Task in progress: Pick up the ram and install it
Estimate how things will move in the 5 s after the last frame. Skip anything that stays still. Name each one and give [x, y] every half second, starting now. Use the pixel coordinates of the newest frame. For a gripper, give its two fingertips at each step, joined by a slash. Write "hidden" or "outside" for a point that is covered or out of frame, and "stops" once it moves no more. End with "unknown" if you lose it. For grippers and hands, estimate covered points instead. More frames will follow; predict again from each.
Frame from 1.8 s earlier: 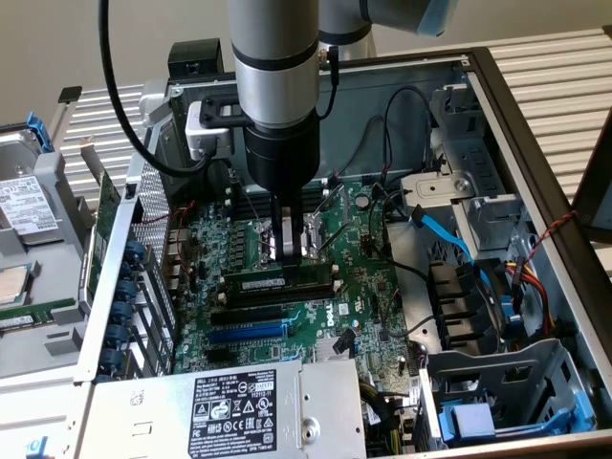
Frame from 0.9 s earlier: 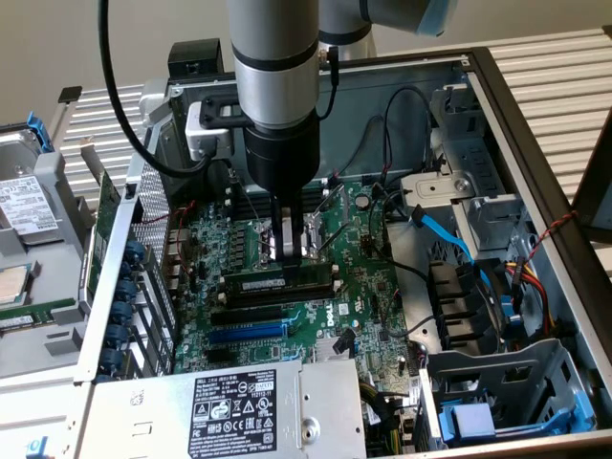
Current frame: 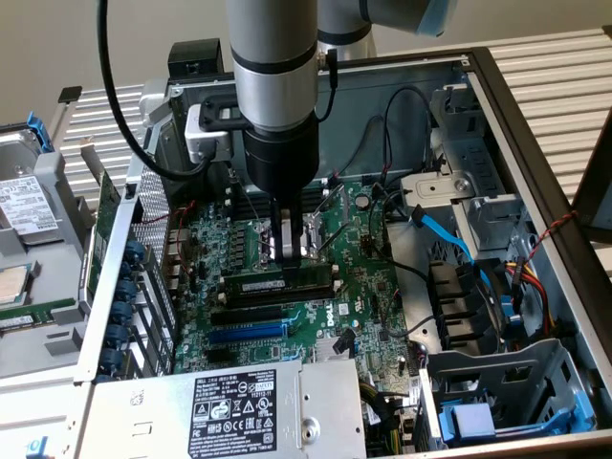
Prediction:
black robot gripper: [291, 280]/[291, 275] [291, 281]/[291, 276] [290, 282]/[290, 277] [290, 282]/[290, 277] [290, 283]/[290, 276] [289, 281]/[289, 274] [287, 279]/[287, 273] [285, 278]/[285, 273] [281, 278]/[281, 273] stops

